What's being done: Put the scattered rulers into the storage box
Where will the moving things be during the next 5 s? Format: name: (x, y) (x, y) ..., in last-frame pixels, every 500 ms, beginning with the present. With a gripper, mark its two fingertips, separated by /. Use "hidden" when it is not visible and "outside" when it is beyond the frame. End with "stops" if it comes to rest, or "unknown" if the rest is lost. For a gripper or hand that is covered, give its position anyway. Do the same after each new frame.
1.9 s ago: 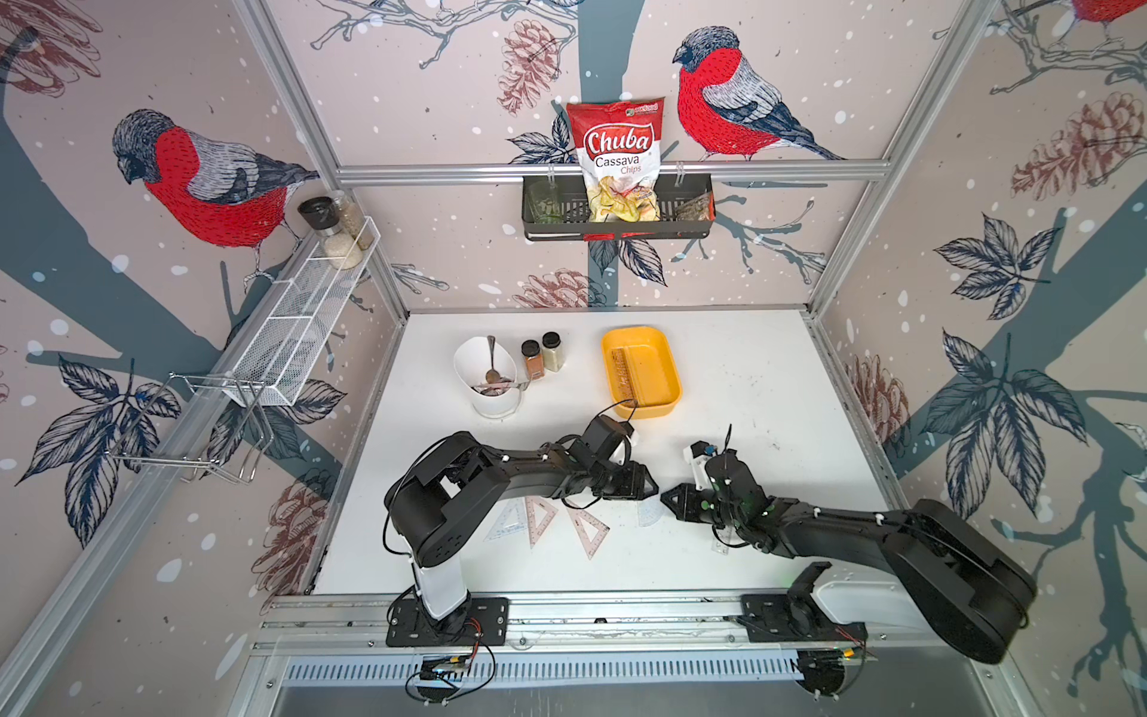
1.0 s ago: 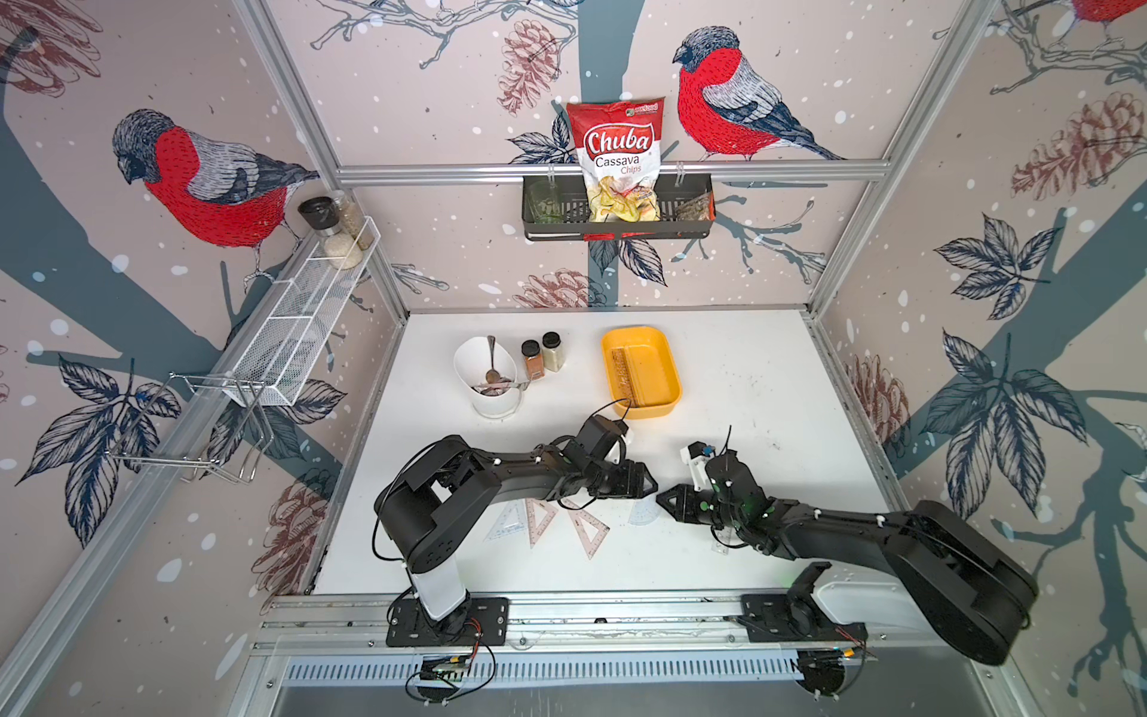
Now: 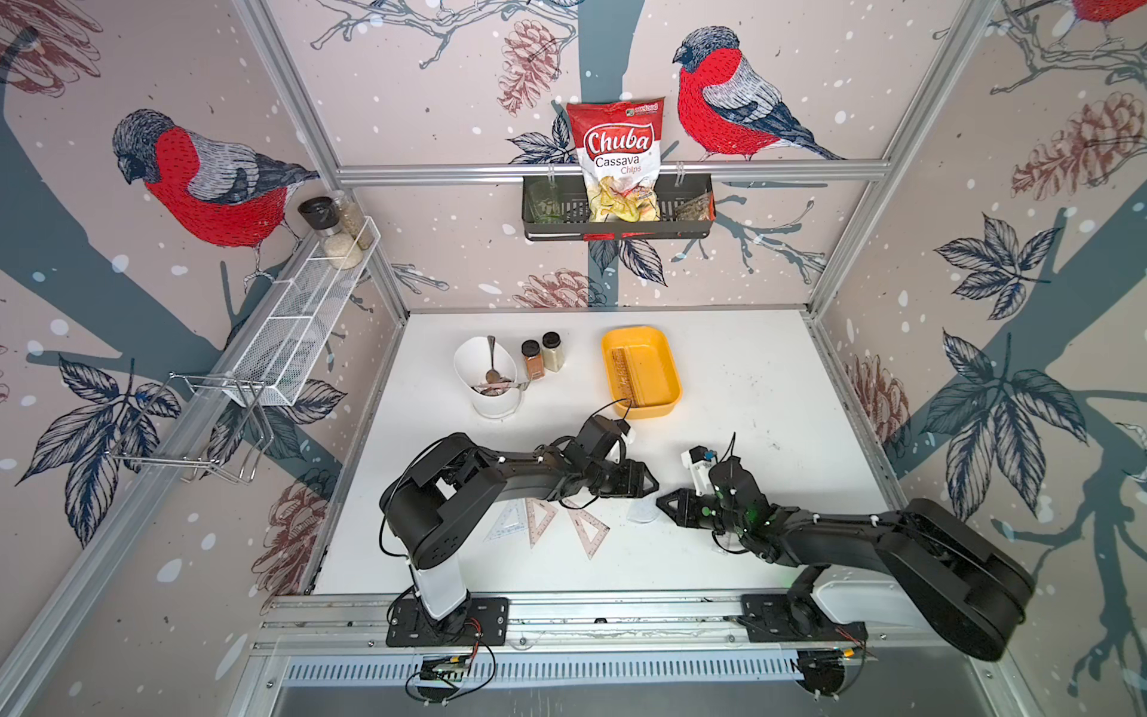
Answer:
clear protractor: (642, 509) (638, 509) (637, 507) (640, 484) (643, 449) (642, 412) (646, 361) stops
robot's left gripper: (633, 489)/(656, 489) (635, 491)/(656, 490) (637, 499)/(643, 498) (646, 469)/(647, 469) (653, 435)/(653, 435) (628, 421)/(643, 417) (599, 406)/(619, 404) stops
robot's right gripper: (657, 503)/(662, 504) (655, 504)/(659, 504) (653, 502)/(657, 503) (663, 463)/(671, 465) (654, 444)/(656, 445) (648, 398)/(649, 398) (649, 351)/(651, 351) (648, 359)/(649, 359) (645, 360)/(646, 360) (644, 362)/(650, 362) (664, 357)/(679, 356)

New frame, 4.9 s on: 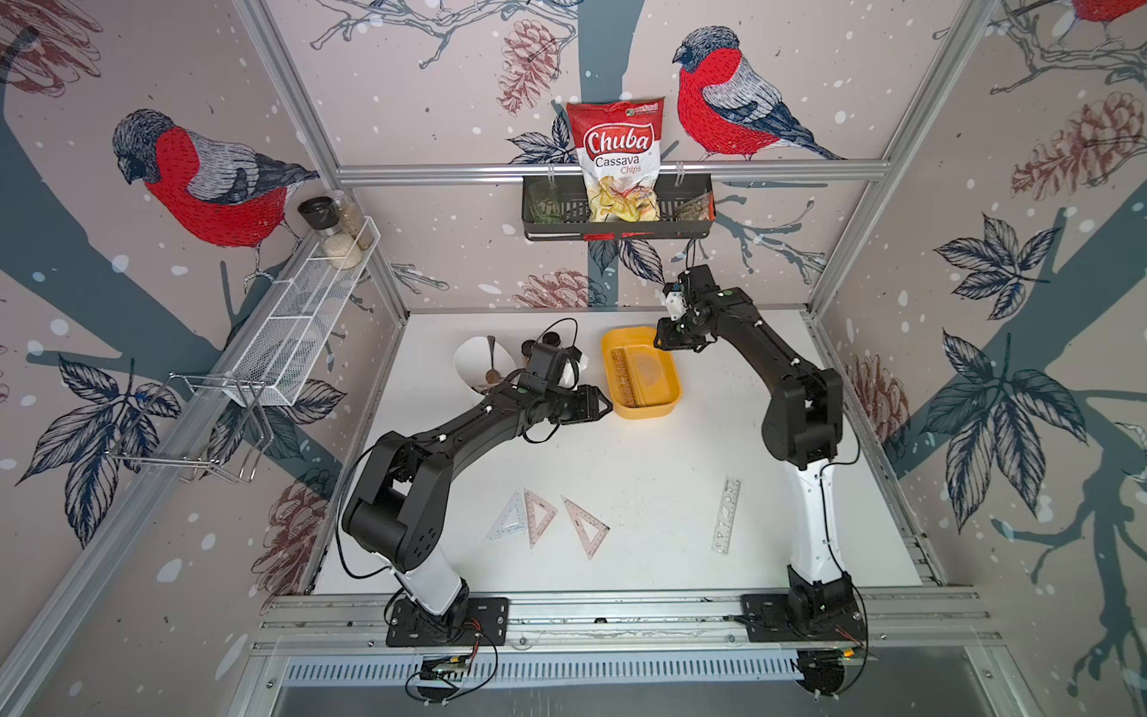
clear straight ruler: (726, 514) (726, 514) (724, 514) (717, 511) (674, 489) (647, 483) (643, 482) (643, 482) (639, 481) stops
robot's left gripper: (594, 410)/(612, 407) (616, 457)/(638, 459) (619, 464)/(642, 466) (614, 468)/(636, 471) (601, 472)/(624, 473) (602, 476)/(622, 475) (620, 480)/(627, 478) (620, 483)/(632, 480) (629, 482)/(640, 479) stops
robot's right gripper: (653, 345)/(666, 344) (714, 464)/(743, 470) (717, 511)/(746, 522) (709, 498)/(727, 504) (670, 476)/(683, 478) (636, 473)/(655, 474) (647, 472)/(649, 472) (648, 477)/(649, 477) (643, 476)/(643, 476) (640, 476)/(641, 476) (648, 474)/(650, 474)

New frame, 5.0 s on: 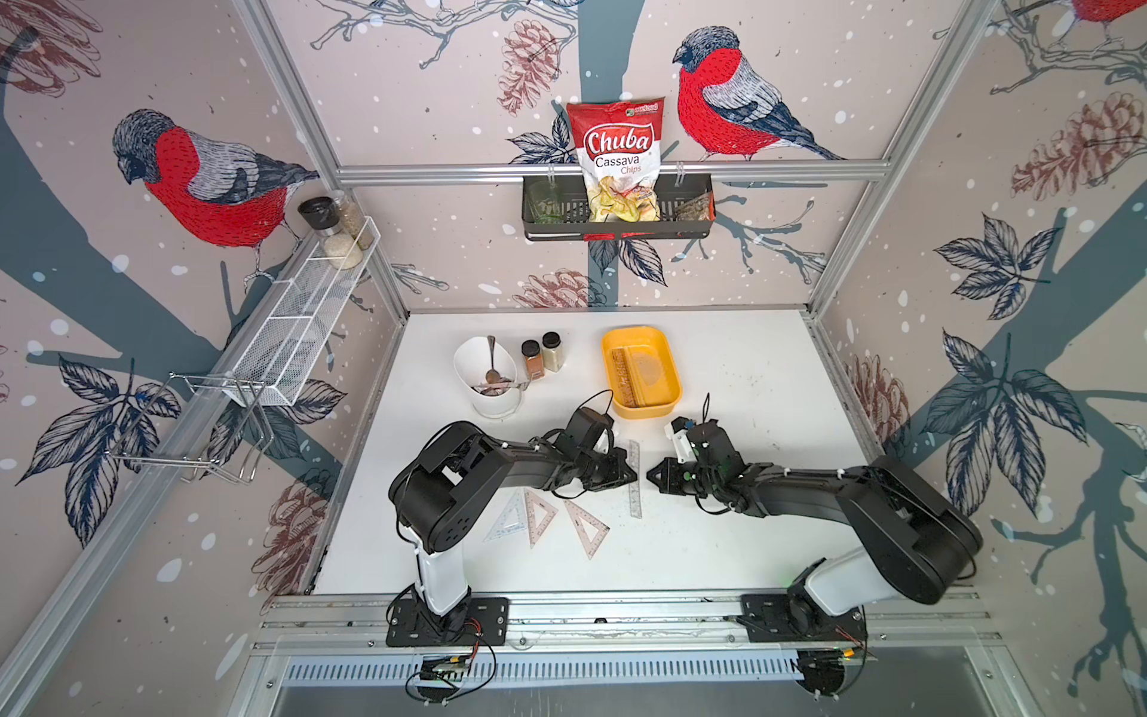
clear straight ruler: (633, 479) (645, 445) (649, 389) (640, 374) (632, 362) (629, 372) stops
robot's left gripper: (635, 478)/(636, 478) (647, 442)/(648, 441) (656, 418)/(657, 417) (641, 404)/(652, 396) (598, 383)/(615, 378) (591, 386)/(608, 381) (589, 387)/(607, 382) (588, 386)/(606, 381) (559, 428)/(580, 422) (539, 458)/(569, 448) (541, 460)/(570, 450)
robot's right gripper: (647, 475)/(649, 476) (652, 455)/(659, 458) (650, 444)/(651, 445) (646, 419)/(647, 419) (627, 381)/(628, 381) (621, 387)/(623, 388) (617, 391)/(622, 392) (624, 378)/(635, 380) (605, 456)/(622, 448) (572, 534)/(594, 511) (584, 519)/(604, 501)

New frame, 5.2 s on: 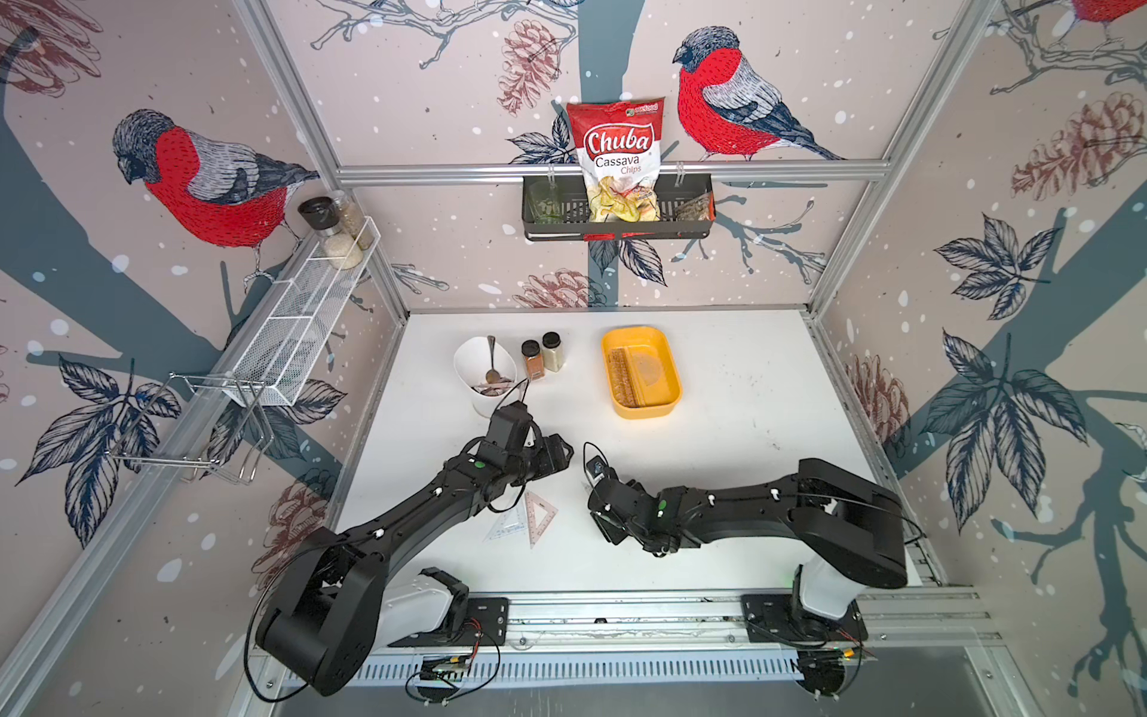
robot's left gripper: (544, 462)/(572, 451) (556, 459)/(584, 449) (563, 462)/(588, 455) (560, 494)/(582, 486) (559, 498)/(581, 491) (560, 500)/(582, 493) (565, 503)/(587, 495) (574, 501)/(589, 495) (580, 496)/(591, 492) (587, 492)/(587, 492) (592, 479)/(593, 478)
robot's right gripper: (597, 513)/(619, 495) (613, 527)/(642, 504) (623, 518)/(646, 503) (631, 502)/(634, 501) (628, 509)/(631, 507) (628, 509)/(631, 508) (626, 509)/(629, 508) (626, 508)/(628, 507) (626, 508)/(628, 507) (625, 508)/(628, 507) (631, 486)/(641, 483)

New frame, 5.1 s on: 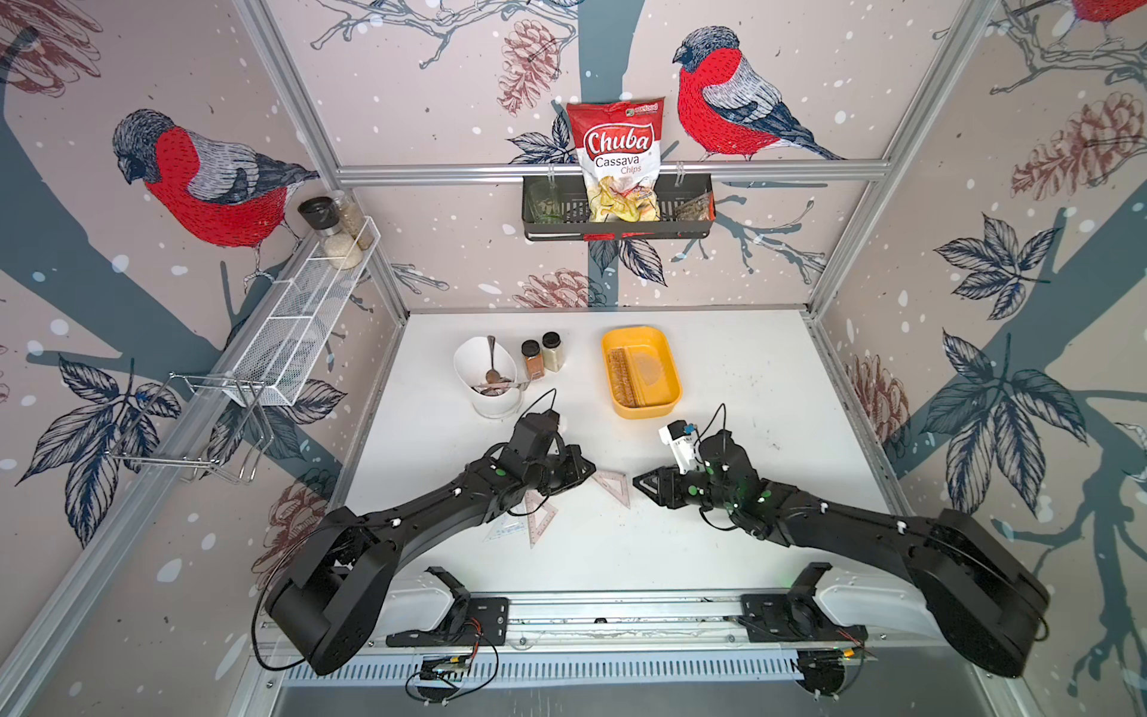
long pink triangle ruler: (613, 484) (625, 448) (631, 438) (639, 415) (644, 378) (641, 360) (638, 358) (639, 362) stops
robot's left gripper: (593, 468)/(594, 468) (603, 434)/(604, 433) (608, 426)/(608, 426) (606, 418)/(609, 416) (585, 392)/(598, 387) (582, 388)/(595, 384) (580, 390)/(592, 387) (576, 393)/(588, 389) (573, 391)/(585, 387) (554, 408)/(569, 402) (503, 452)/(525, 436)
robot's right gripper: (634, 481)/(644, 479) (649, 467)/(654, 471) (646, 453)/(647, 455) (650, 438)/(650, 439) (657, 380)/(658, 381) (647, 363)/(648, 364) (642, 364)/(643, 364) (638, 363)/(643, 367) (645, 372)/(655, 379) (617, 403)/(630, 404) (538, 500)/(550, 487)

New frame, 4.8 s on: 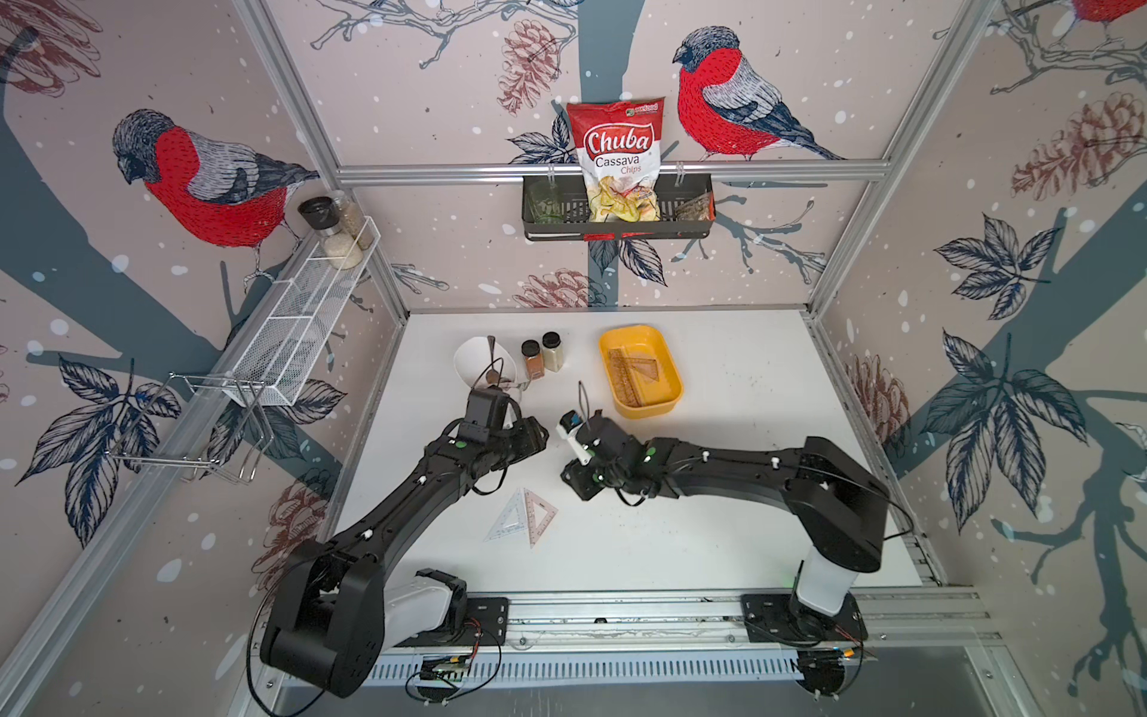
small pink triangle ruler: (538, 516) (538, 516) (548, 509) (575, 499) (591, 494) stops
robot's left gripper: (522, 445)/(546, 433) (502, 449)/(524, 433) (505, 453)/(527, 437) (530, 465)/(551, 453) (550, 490)/(570, 483) (557, 504)/(576, 498) (562, 505)/(581, 498) stops
robot's right gripper: (563, 476)/(575, 467) (537, 505)/(549, 491) (543, 499)/(554, 488) (587, 484)/(599, 475) (617, 477)/(623, 475) (600, 485)/(602, 484) (600, 488)/(601, 487) (603, 485)/(605, 484) (603, 487)/(606, 486) stops

